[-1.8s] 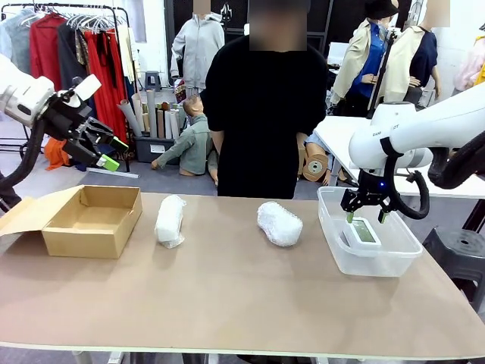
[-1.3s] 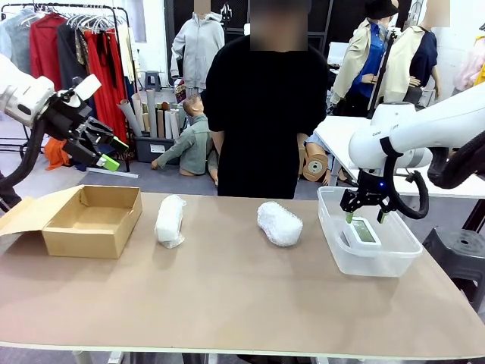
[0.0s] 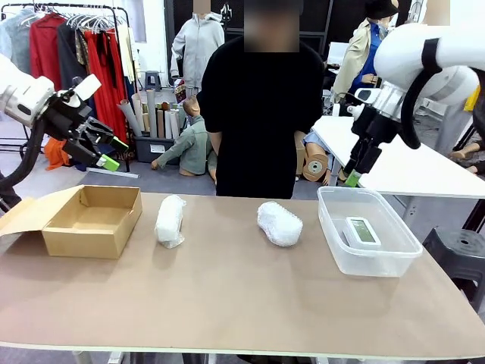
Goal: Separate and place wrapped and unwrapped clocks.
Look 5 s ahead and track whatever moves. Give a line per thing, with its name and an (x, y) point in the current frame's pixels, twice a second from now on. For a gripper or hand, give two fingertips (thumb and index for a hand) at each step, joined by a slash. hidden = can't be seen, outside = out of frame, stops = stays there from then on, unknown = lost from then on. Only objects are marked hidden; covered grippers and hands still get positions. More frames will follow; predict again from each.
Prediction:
hand on the right: outside outside outside outside outside outside outside (301, 197)/(308, 199) (315, 170)/(322, 182) (299, 171)/(305, 186) (282, 172)/(287, 190)
robot's right gripper: (349, 172)/(350, 183) (342, 153)/(351, 167) (348, 144)/(357, 156) (348, 127)/(356, 139) (354, 132)/(364, 144) (362, 133)/(372, 144) stops

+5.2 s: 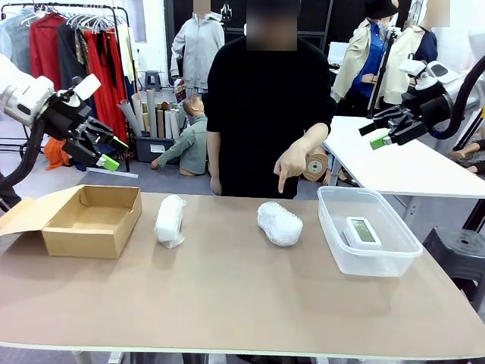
hand on the left: (220, 190)/(217, 195) (212, 188)/(211, 193) (208, 188)/(207, 193) (211, 185)/(210, 190) outside outside outside outside outside outside outside
robot's left gripper: (116, 168)/(126, 150) (116, 169)/(126, 151) (136, 158)/(136, 143) (172, 162)/(162, 148) (193, 180)/(183, 164) (193, 180)/(184, 164) (214, 177)/(197, 166) (245, 172)/(218, 163) (261, 173)/(232, 166) (264, 179)/(235, 178) (265, 181)/(236, 179)

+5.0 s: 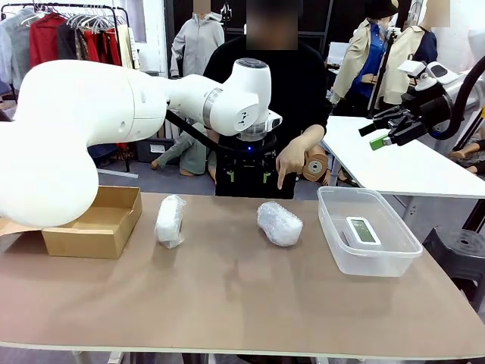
bubble-wrapped clock: (280, 224) (280, 224) (280, 224) (280, 224) (280, 224) (280, 224) (280, 224) (280, 224) (280, 224) (278, 222) (273, 201)
robot's left gripper: (265, 181)/(236, 179) (272, 190)/(243, 189) (291, 190)/(262, 192) (302, 203)/(274, 207) (300, 213)/(273, 218) (298, 214)/(272, 220) (296, 219)/(270, 226) (295, 220)/(269, 226) (291, 223)/(272, 227) (287, 222)/(272, 225) (285, 203)/(267, 203)

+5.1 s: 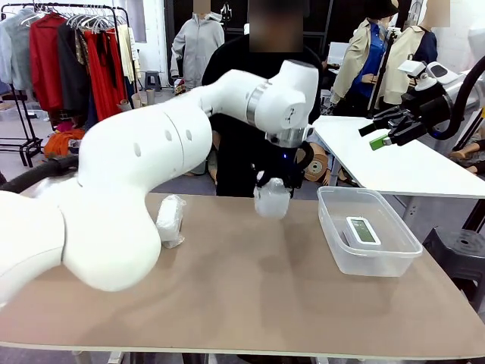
bubble-wrapped clock: (271, 196) (268, 176) (265, 160) (257, 145) (253, 140) (254, 142) (254, 142) (254, 142) (254, 141) (247, 134) (230, 118)
robot's left gripper: (282, 198)/(264, 197) (279, 174)/(260, 171) (278, 163)/(258, 160) (270, 147)/(247, 144) (269, 144)/(246, 141) (269, 145)/(247, 142) (269, 145)/(247, 142) (269, 145)/(247, 142) (269, 145)/(247, 142) (269, 145)/(247, 142) (248, 120)/(225, 117)

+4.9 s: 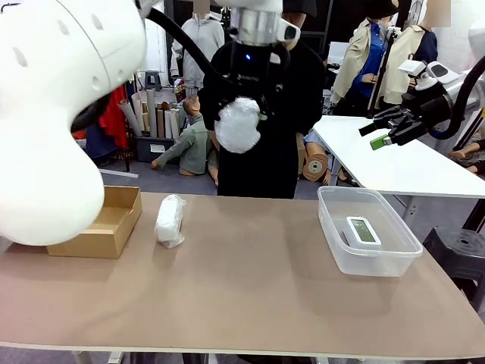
bubble-wrapped clock: (238, 125) (200, 89) (142, 88) (103, 98) (76, 137) (74, 176) (74, 182) (79, 176) stops
robot's left gripper: (255, 129)/(232, 125) (216, 95)/(194, 91) (163, 98)/(139, 93) (122, 105)/(96, 100) (97, 159)/(70, 154) (93, 185)/(66, 183) (95, 181)/(68, 177) (97, 179)/(73, 176) (100, 173)/(79, 171) (95, 175)/(75, 174) (96, 175)/(77, 174)

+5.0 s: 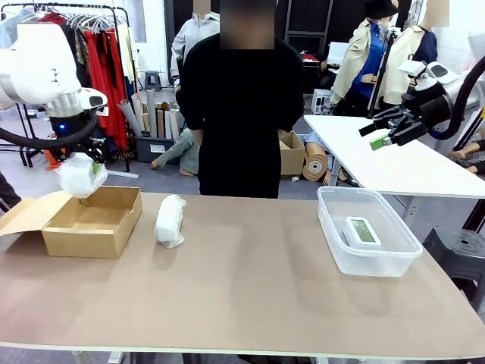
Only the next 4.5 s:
bubble-wrapped clock: (81, 175) (85, 187) (86, 199) (84, 211) (83, 217) stops
robot's left gripper: (96, 175)/(77, 174) (98, 185)/(79, 185) (99, 198)/(81, 198) (97, 211)/(79, 210) (95, 218)/(78, 216) (95, 220)/(78, 218) (101, 215)/(73, 211) (101, 202)/(72, 199) (98, 195)/(67, 191) (99, 196)/(69, 192)

